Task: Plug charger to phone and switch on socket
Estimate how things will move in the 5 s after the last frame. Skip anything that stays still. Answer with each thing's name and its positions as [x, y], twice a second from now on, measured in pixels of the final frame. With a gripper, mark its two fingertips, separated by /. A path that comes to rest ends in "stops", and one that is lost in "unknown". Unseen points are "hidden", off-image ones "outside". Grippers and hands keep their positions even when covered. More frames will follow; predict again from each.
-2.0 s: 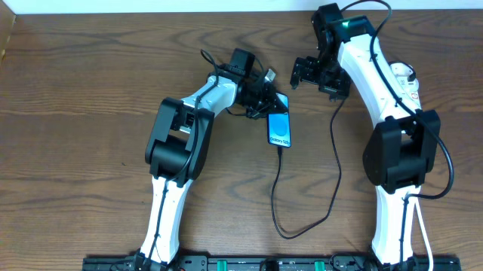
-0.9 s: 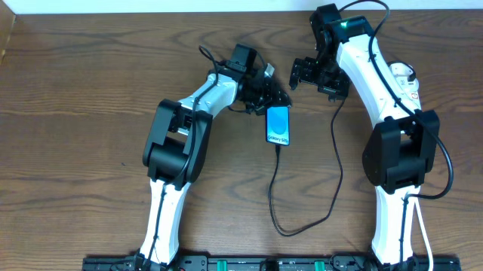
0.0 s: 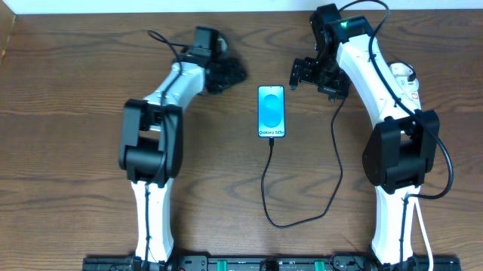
robot's left gripper: [229, 82]/[242, 76] [162, 93]/[178, 87] [131, 99]/[151, 95] [119, 106]/[158, 98] stops
robot's right gripper: [294, 87]/[329, 96] [294, 84]/[328, 94] [291, 82]/[325, 91] [291, 82]/[325, 91] [288, 80]/[322, 88] [365, 14]/[410, 20] [428, 40]/[473, 54] [391, 72]/[426, 78] [387, 77]/[421, 81] [395, 79]/[431, 83] [384, 92]/[417, 96]

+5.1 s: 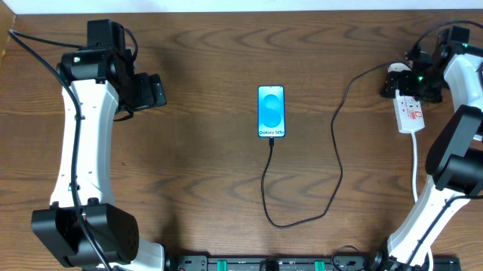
robot's left gripper: [119, 106]/[158, 98] [119, 106]/[158, 98] [119, 106]/[158, 98] [119, 106]/[158, 98] [119, 106]/[158, 98] [119, 106]/[158, 98] [119, 106]/[158, 98] [119, 106]/[158, 98] [119, 106]/[158, 98] [119, 106]/[158, 98] [107, 102]/[150, 94]
robot's right gripper: [383, 92]/[415, 96] [384, 91]/[416, 95] [384, 90]/[415, 94] [384, 89]/[414, 94] [383, 92]/[413, 96] [383, 91]/[413, 95] [406, 95]/[441, 104] [443, 60]/outside [446, 57]/outside stops

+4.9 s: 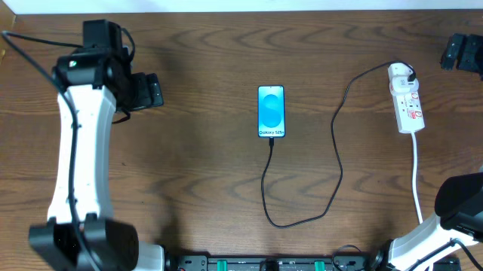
robot's left gripper: [113, 104]/[154, 96] [93, 82]/[141, 74] [107, 96]/[159, 101] [118, 133]/[165, 137] [134, 148]/[174, 148] [134, 154]/[173, 151] stops
robot's right gripper: [446, 57]/outside [446, 57]/outside [446, 57]/outside [446, 57]/outside [446, 57]/outside [446, 57]/outside [446, 57]/outside [446, 57]/outside [449, 58]/outside [431, 39]/[472, 46] [366, 80]/[401, 78]

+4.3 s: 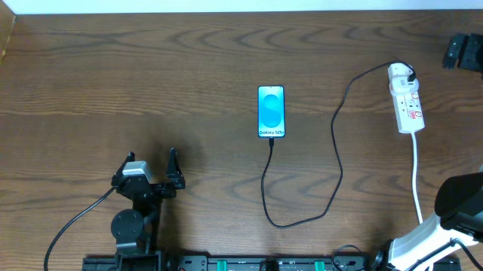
robot's right gripper: [448, 54]/outside [382, 69]/[416, 72] [349, 94]/[389, 86] [355, 116]/[400, 109] [354, 144]/[398, 139] [353, 152]/[397, 147] stops

